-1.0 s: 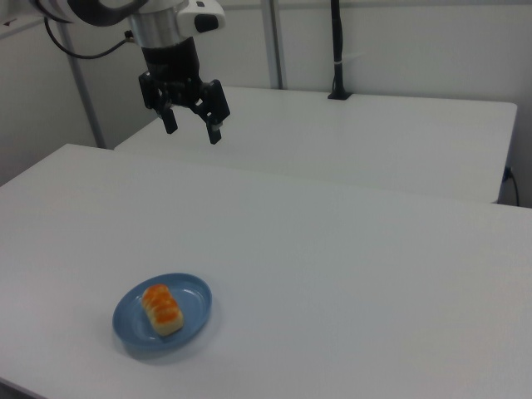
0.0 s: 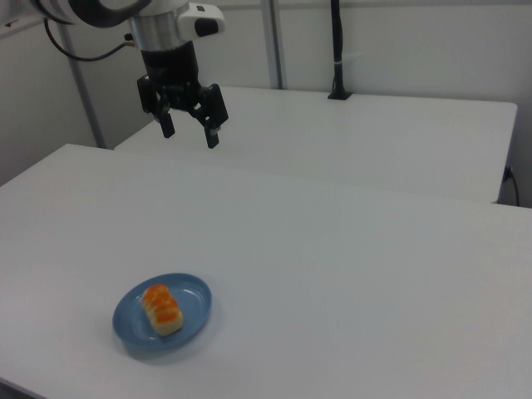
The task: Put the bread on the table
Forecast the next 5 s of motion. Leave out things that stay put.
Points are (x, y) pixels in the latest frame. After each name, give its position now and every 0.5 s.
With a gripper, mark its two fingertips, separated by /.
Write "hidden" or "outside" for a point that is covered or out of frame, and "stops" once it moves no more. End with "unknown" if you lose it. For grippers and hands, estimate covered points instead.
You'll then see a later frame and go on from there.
gripper: (212, 145)/(171, 136) (212, 145)/(171, 138) (211, 152)/(168, 145) (209, 154)/(166, 146) (197, 162)/(150, 155) (188, 202)/(135, 198) (188, 231)/(135, 236) (179, 259)/(133, 272) (174, 278)/(129, 292) (179, 293)/(137, 307) (166, 305)/(151, 310)

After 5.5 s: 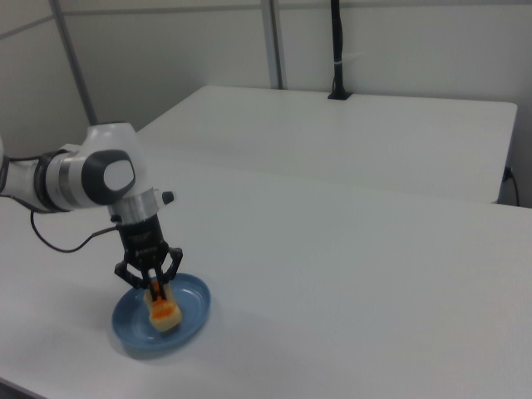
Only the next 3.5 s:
bread roll: (162, 305) (208, 268) (244, 253) (268, 266) (282, 274) stops
gripper: (164, 301)/(158, 303) (206, 237)/(201, 238) (261, 247)/(257, 246) (280, 265)/(276, 265) (289, 271)/(272, 267) (302, 266)/(265, 259) (293, 221)/(255, 214) (226, 163)/(189, 158)

